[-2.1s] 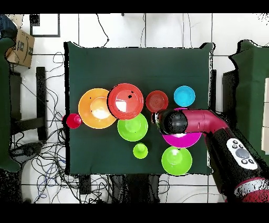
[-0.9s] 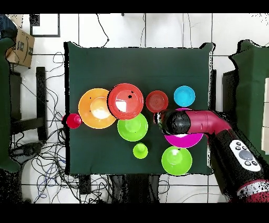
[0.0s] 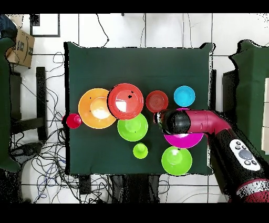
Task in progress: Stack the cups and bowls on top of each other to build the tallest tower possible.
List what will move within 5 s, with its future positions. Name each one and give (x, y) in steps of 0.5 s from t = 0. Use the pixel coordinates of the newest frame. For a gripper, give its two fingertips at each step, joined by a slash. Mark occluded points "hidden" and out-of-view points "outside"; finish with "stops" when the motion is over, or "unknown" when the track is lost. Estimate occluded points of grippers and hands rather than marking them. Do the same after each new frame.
gripper: (158, 116)/(166, 116) (157, 116)/(164, 116) (157, 116)/(165, 117) (163, 115)/(171, 116) (170, 115)/(179, 116) (167, 118)/(176, 118) (163, 120)/(171, 121) (161, 124)/(168, 123) (161, 131)/(168, 130) (162, 132)/(169, 132) (166, 130)/(170, 130)

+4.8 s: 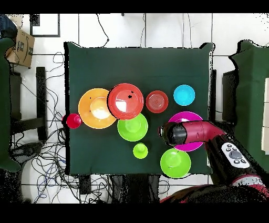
magenta bowl: (187, 131) (188, 131) (189, 132) (191, 132) (197, 127) (200, 123) (197, 125) (182, 128) (171, 126) (158, 122) (146, 120)
gripper: (163, 131)/(169, 131) (167, 130)/(170, 130) (168, 130)/(171, 130) (170, 130)/(173, 130) (180, 128)/(180, 128) (182, 125)/(182, 125) (179, 127)/(179, 127) (166, 125)/(166, 125) (152, 121)/(152, 121) (138, 120)/(138, 120) (124, 119)/(124, 119)

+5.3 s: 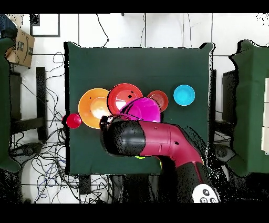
magenta bowl: (140, 119) (131, 121) (126, 122) (125, 118) (127, 115) (129, 115) (132, 118) (134, 120) (138, 122) (143, 122) (146, 123)
gripper: (119, 119)/(119, 119) (110, 120)/(110, 120) (105, 119)/(105, 119) (103, 115)/(103, 115) (105, 111)/(105, 111) (108, 110)/(108, 110) (112, 115)/(112, 115) (116, 118)/(116, 118) (120, 120)/(120, 120) (124, 119)/(124, 119) (127, 119)/(127, 119)

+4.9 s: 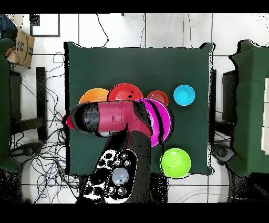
magenta bowl: (146, 123) (147, 122) (146, 120) (143, 119) (142, 117) (140, 116) (138, 115) (136, 115) (136, 115) (133, 116) (130, 117)
gripper: (126, 119)/(126, 119) (128, 119)/(128, 119) (127, 118)/(127, 118) (125, 115)/(125, 115) (124, 113)/(124, 113) (123, 112)/(123, 112) (121, 110)/(121, 110) (119, 109)/(119, 109) (119, 109)/(119, 109) (118, 107)/(118, 107) (115, 107)/(115, 107)

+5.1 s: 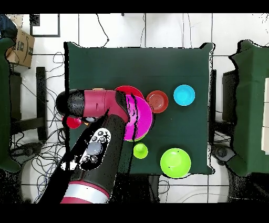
magenta bowl: (129, 117) (128, 116) (128, 113) (128, 110) (129, 108) (129, 108) (131, 110) (133, 113) (133, 113) (133, 113) (130, 113)
green bowl: (132, 126) (132, 126) (132, 126) (132, 126) (132, 126) (132, 126) (132, 123) (131, 121) stops
gripper: (114, 108)/(114, 108) (113, 109)/(113, 109) (113, 108)/(113, 108) (112, 104)/(112, 104) (113, 102)/(113, 102) (113, 102)/(113, 102) (109, 100)/(117, 103) (110, 101)/(117, 104) (110, 101)/(117, 104) (111, 100)/(118, 103) (111, 96)/(118, 100)

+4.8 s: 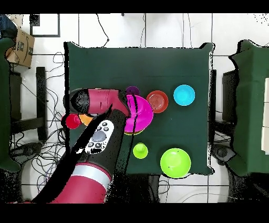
magenta bowl: (132, 114) (127, 112) (125, 113) (126, 113) stops
gripper: (111, 99)/(118, 102) (110, 93)/(118, 97) (108, 89)/(117, 93) (108, 88)/(116, 92) (110, 86)/(118, 91) (124, 85)/(132, 91) (137, 84)/(145, 90) (149, 86)/(157, 92) (156, 87)/(165, 91) (157, 85)/(165, 87) (152, 85)/(160, 87)

